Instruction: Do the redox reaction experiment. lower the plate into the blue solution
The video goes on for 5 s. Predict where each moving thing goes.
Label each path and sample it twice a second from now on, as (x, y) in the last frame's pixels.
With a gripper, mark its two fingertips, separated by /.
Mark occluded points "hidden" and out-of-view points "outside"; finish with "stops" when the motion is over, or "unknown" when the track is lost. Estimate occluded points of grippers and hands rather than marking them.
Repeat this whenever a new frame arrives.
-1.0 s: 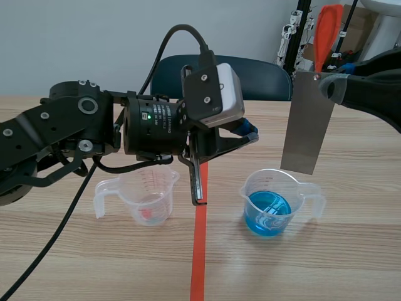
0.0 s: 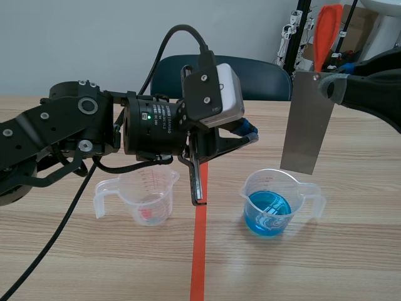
metal plate with red handle: (311, 100) (306, 104) (299, 110) (290, 120) (281, 139) (274, 157) (269, 172) (265, 183) (265, 181) (264, 182) (262, 185)
robot's left gripper: (251, 128)/(251, 128) (222, 156)/(222, 156) (154, 170)/(154, 170) (102, 211)/(102, 211) (58, 256)/(58, 256) outside outside outside outside outside outside
robot's right gripper: (328, 83)/(328, 83) (322, 88)/(322, 87) (314, 94)/(314, 93) (306, 102)/(306, 102) (292, 121)/(292, 120) (278, 141)/(278, 141) (274, 154)/(274, 153) (274, 175)/(274, 174) (275, 166)/(275, 166) (275, 162)/(275, 161) (269, 173)/(269, 172)

